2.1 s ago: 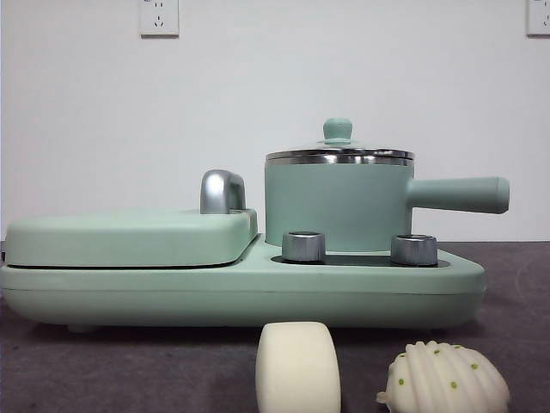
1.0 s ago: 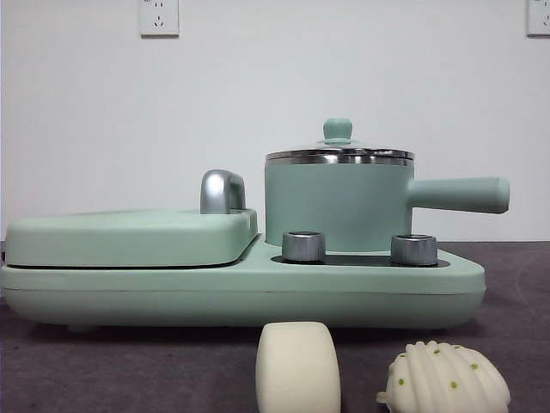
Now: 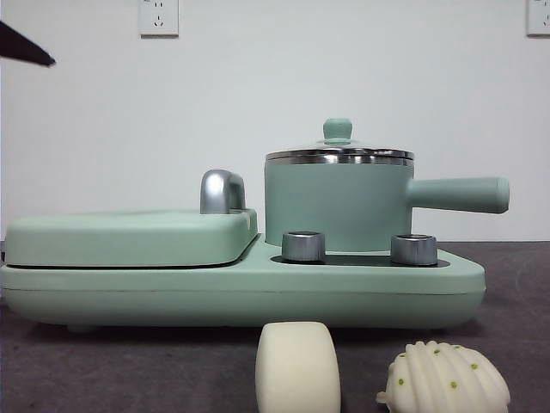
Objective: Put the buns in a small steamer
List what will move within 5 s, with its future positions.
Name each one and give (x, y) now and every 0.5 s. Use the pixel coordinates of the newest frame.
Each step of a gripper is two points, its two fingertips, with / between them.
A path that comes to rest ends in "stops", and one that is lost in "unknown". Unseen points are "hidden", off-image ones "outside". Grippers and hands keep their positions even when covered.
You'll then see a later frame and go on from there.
glass lid with green knob: (339, 148) (339, 148) (339, 148) (339, 148) (339, 148) (339, 148) (337, 129) (307, 103) (237, 113) (165, 121) (161, 121)
left gripper: (54, 63)/(108, 0) (117, 82)/(174, 19) (207, 88)/(260, 40) (280, 107)/(338, 76) (316, 142)/(378, 124) (324, 139)/(357, 134) (322, 117)/(352, 113) (293, 87)/(323, 83) (227, 97)/(254, 96) (158, 106)/(183, 106) (153, 107)/(178, 107)
right gripper: outside outside outside outside outside outside outside outside outside (225, 241)/(363, 277) (249, 373)/(332, 360)

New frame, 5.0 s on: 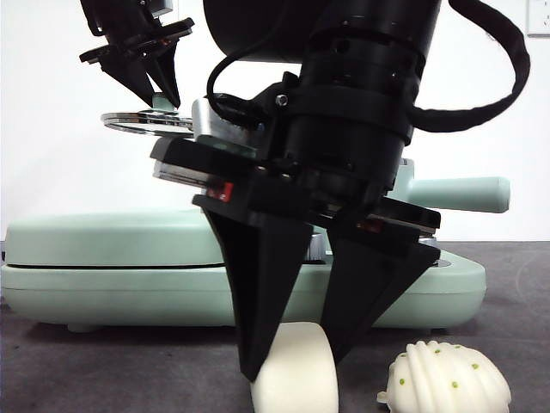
glass lid with green knob: (161, 121) (154, 121) (150, 122) stops
smooth white bun: (295, 373) (279, 189) (322, 131) hidden hidden hidden hidden hidden hidden hidden hidden
ridged bun with green specks: (446, 383) (446, 383) (446, 383) (446, 383) (446, 383) (446, 383) (446, 383) (446, 383) (437, 382) (378, 132) (353, 142)
left gripper: (153, 107)/(178, 107) (145, 108)/(170, 108) stops
right gripper: (250, 379)/(331, 364) (248, 178)/(310, 176) (305, 128)/(341, 128) (295, 174)/(333, 178) (281, 168)/(336, 177) (285, 100)/(350, 113) (331, 103)/(416, 115) (412, 384)/(527, 360) (413, 411)/(492, 379) (355, 140)/(410, 130) (337, 152)/(373, 148)

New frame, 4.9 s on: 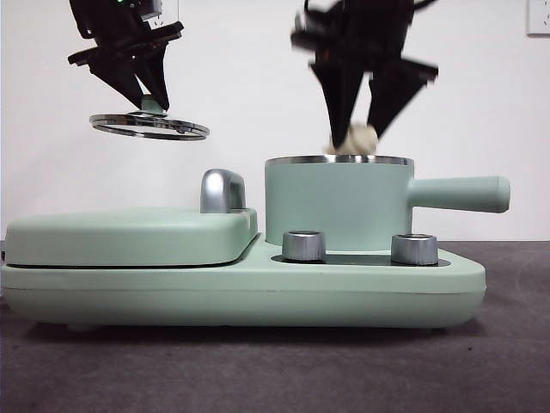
glass lid with green knob: (150, 123) (150, 124) (150, 124) (155, 124) (199, 123) (292, 111) (337, 114) (340, 143) (340, 148) stops
left gripper: (142, 109)/(167, 109) (142, 110)/(167, 110) (142, 110)/(167, 110) (147, 110)/(172, 110) (189, 107)/(216, 108) (278, 92)/(308, 92) (321, 98)/(353, 95) (325, 132)/(356, 129) (312, 144)/(369, 130) outside outside
right gripper: (338, 147)/(372, 142) (333, 187)/(377, 189) (325, 156)/(377, 165) (317, 61)/(376, 74) outside outside outside outside outside outside outside

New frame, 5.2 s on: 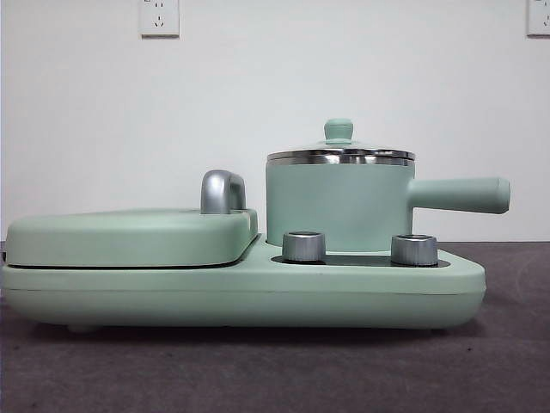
left gripper: outside (33, 19)/(82, 0) (49, 2)/(94, 0) (47, 0)/(93, 0) outside outside outside outside outside outside outside

